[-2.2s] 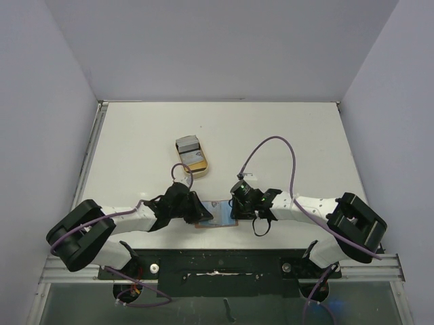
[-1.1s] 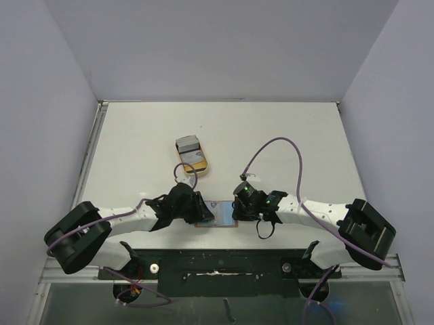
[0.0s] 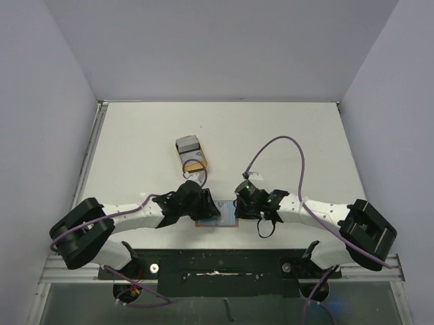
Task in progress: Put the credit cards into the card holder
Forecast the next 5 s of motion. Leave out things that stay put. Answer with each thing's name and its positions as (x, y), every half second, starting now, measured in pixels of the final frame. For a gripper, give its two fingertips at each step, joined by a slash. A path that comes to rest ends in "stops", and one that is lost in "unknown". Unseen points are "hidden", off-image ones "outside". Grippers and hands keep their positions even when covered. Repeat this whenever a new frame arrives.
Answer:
robot's left gripper: (213, 215)/(219, 214) (218, 215)/(222, 214) (219, 213)/(224, 213) (210, 193)/(216, 193) (174, 142)/(182, 142) (176, 123)/(184, 126) (182, 133)/(189, 138) (185, 138)/(192, 145) (182, 140)/(187, 146) stops
robot's right gripper: (236, 214)/(239, 214) (236, 215)/(239, 215) (238, 212)/(241, 212) (239, 207)/(243, 207) (232, 205)/(237, 205) stops

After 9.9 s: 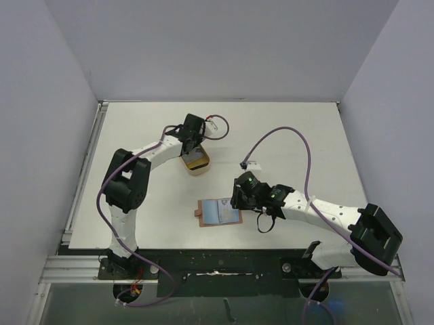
grey credit card with black stripe: hidden hidden (189, 144) (192, 149) (199, 164) (203, 175) (204, 181) (208, 188) (214, 198) (221, 208) (226, 211)
robot's left gripper: (182, 141)/(184, 144) (182, 141)/(183, 142) (187, 138)/(187, 138) (191, 136)/(191, 136) (195, 163)/(195, 163) (199, 184)/(199, 184) (198, 188)/(198, 188) (197, 190)/(199, 188) (195, 205)/(201, 204) (195, 210)/(201, 210) (197, 210)/(197, 210)
robot's right gripper: (232, 202)/(235, 202) (232, 202)/(235, 202) (232, 202)/(235, 202) (229, 192)/(234, 192) (219, 180)/(225, 181) (213, 175)/(219, 176) (210, 176)/(211, 176) (216, 178)/(216, 178) (223, 195)/(223, 195) (222, 200)/(222, 200) (228, 202)/(228, 202)

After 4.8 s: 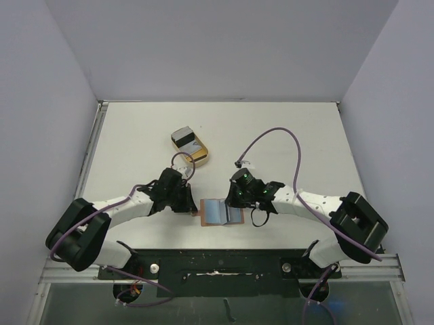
grey credit card with black stripe: (226, 211) (227, 209) (224, 211) (224, 211) (223, 211) (223, 211) (222, 211) (222, 213) (220, 214) stops

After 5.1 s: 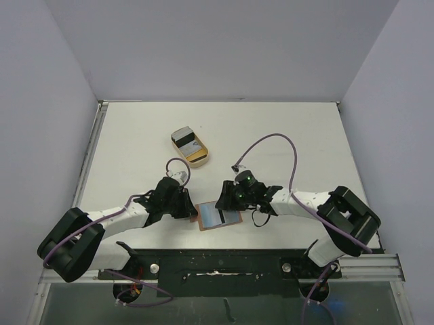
robot's left gripper: (196, 213)/(197, 213) (197, 213)/(197, 213) (197, 214)/(198, 214) (198, 214)/(198, 214) (198, 214)/(199, 214) (199, 214)/(199, 214) (200, 214)/(200, 214) (200, 215)/(201, 215) (202, 212)/(203, 211) (197, 197)/(202, 197) (173, 156)/(180, 156)
robot's right gripper: (216, 207)/(224, 207) (209, 209)/(216, 210) (206, 212)/(213, 212) (215, 206)/(225, 206) (222, 207)/(234, 207) (221, 208)/(233, 209) (218, 209)/(229, 209) (213, 207)/(223, 208) (208, 210)/(216, 210) (213, 214)/(220, 214) (218, 210)/(225, 209)

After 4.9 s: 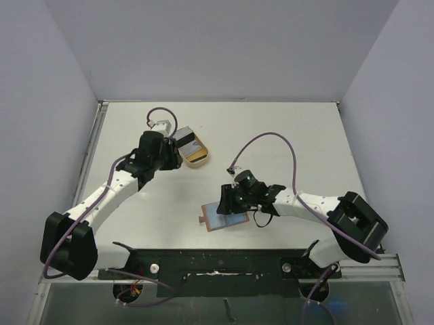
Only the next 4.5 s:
black credit card: (185, 139) (185, 139) (185, 139) (185, 139) (185, 139) (185, 139) hidden hidden (186, 140) (196, 150)
robot's left gripper: (175, 160)/(181, 160) (175, 131)/(184, 134) (178, 127)/(185, 132) (177, 132)/(185, 137) (178, 133)/(183, 137) (179, 133)/(182, 136) (180, 134)/(182, 135) (185, 136)/(185, 136) (184, 125)/(184, 125) (195, 142)/(195, 142)
robot's right gripper: (218, 211)/(225, 210) (220, 203)/(228, 201) (224, 201)/(232, 199) (223, 196)/(231, 195) (223, 196)/(231, 195) (223, 196)/(232, 195) (223, 196)/(232, 195) (225, 199)/(234, 198) (230, 200)/(239, 199) (235, 200)/(244, 200)

